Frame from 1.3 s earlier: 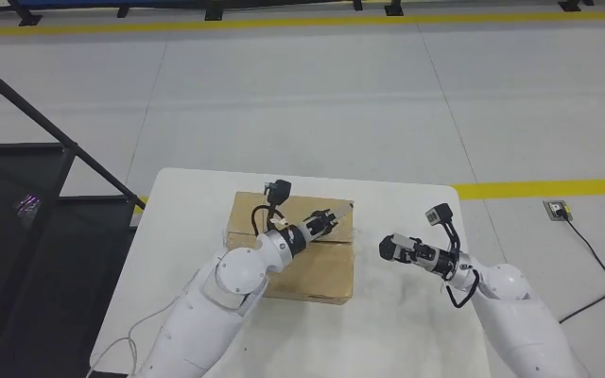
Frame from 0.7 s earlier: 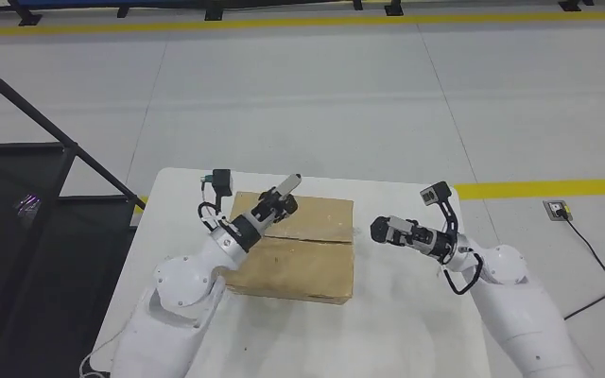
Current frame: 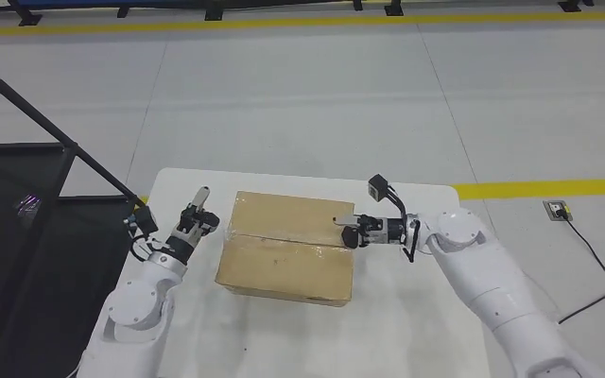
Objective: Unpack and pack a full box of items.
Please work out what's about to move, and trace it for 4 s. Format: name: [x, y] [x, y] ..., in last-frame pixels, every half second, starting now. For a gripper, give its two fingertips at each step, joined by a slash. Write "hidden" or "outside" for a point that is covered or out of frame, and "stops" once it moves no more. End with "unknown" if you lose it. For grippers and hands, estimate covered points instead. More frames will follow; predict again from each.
brown cardboard box: [288, 249] [288, 249] [300, 250] [308, 252] stops
robot's left gripper: [210, 216]/[205, 187] [218, 229]/[214, 200] [230, 235]/[225, 207] [238, 240]/[233, 213] [227, 239]/[218, 212] [227, 235]/[217, 209] [222, 233]/[212, 206] [219, 228]/[206, 202] [216, 224]/[201, 197]
robot's right gripper: [335, 218]/[341, 238] [323, 217]/[330, 233] [296, 229]/[309, 244] [265, 230]/[279, 247] [265, 229]/[281, 244] [301, 219]/[311, 234] [354, 212]/[357, 231] [401, 212]/[391, 234] [417, 213]/[401, 233]

